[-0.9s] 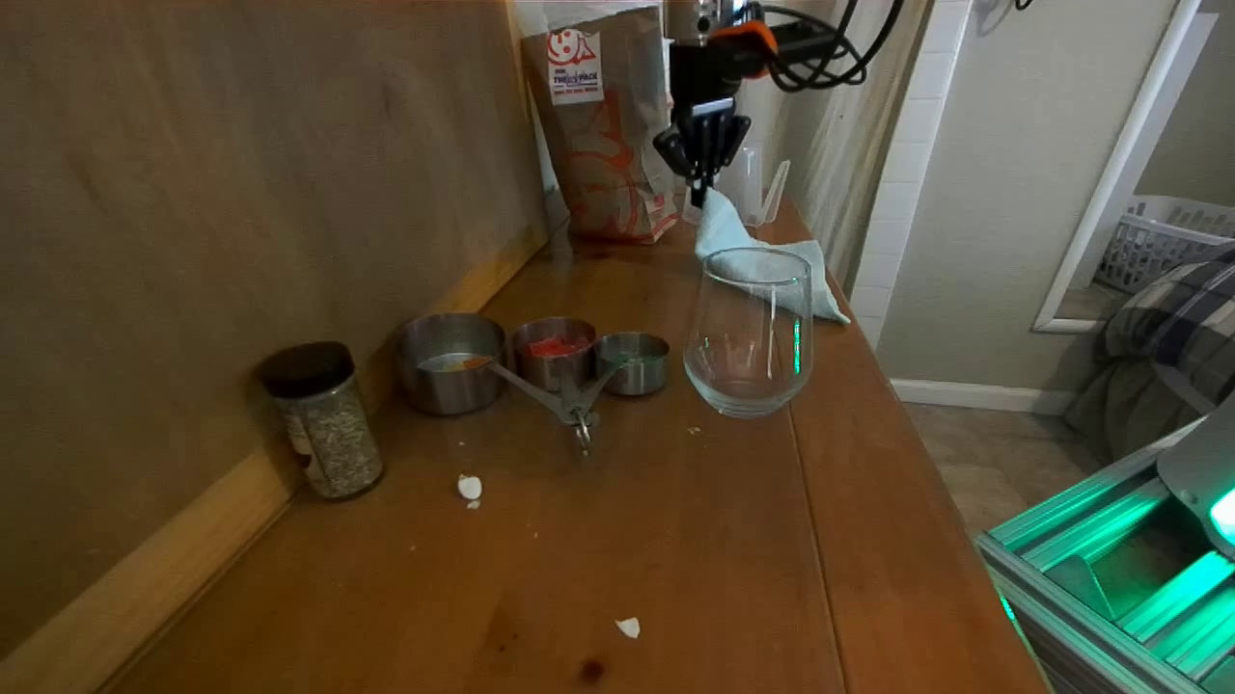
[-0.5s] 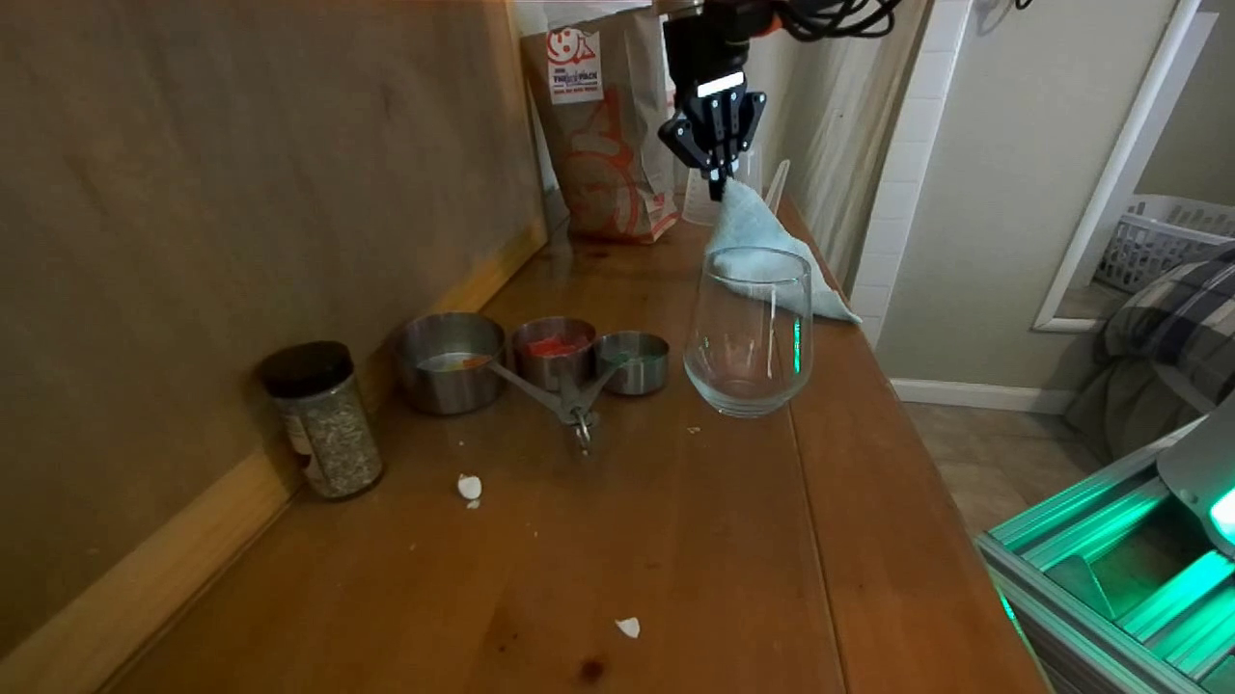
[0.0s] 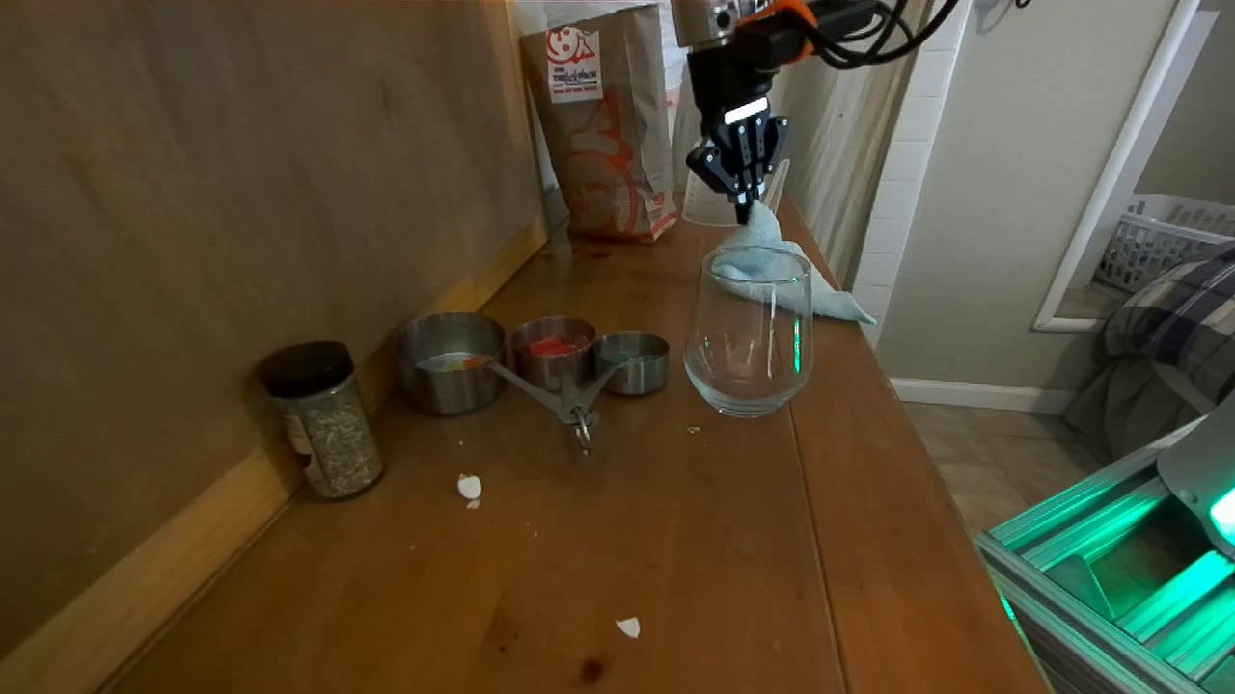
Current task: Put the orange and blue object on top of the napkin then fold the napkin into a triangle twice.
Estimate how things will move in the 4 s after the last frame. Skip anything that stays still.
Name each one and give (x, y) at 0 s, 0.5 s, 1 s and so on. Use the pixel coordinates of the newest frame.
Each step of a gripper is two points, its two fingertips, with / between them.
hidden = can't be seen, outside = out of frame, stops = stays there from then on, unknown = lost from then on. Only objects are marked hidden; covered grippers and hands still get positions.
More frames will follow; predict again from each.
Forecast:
light blue cloth napkin: (776, 272) (784, 275) (784, 271) (793, 267) (801, 274) (806, 282) stops
gripper: (750, 218)/(747, 220) (788, 237)/(786, 239) (779, 235)/(777, 236) (801, 219)/(800, 219) (826, 230)/(825, 231) (834, 230)/(823, 236) (837, 212)/(813, 223) (841, 152)/(819, 157) (859, 95)/(842, 92)

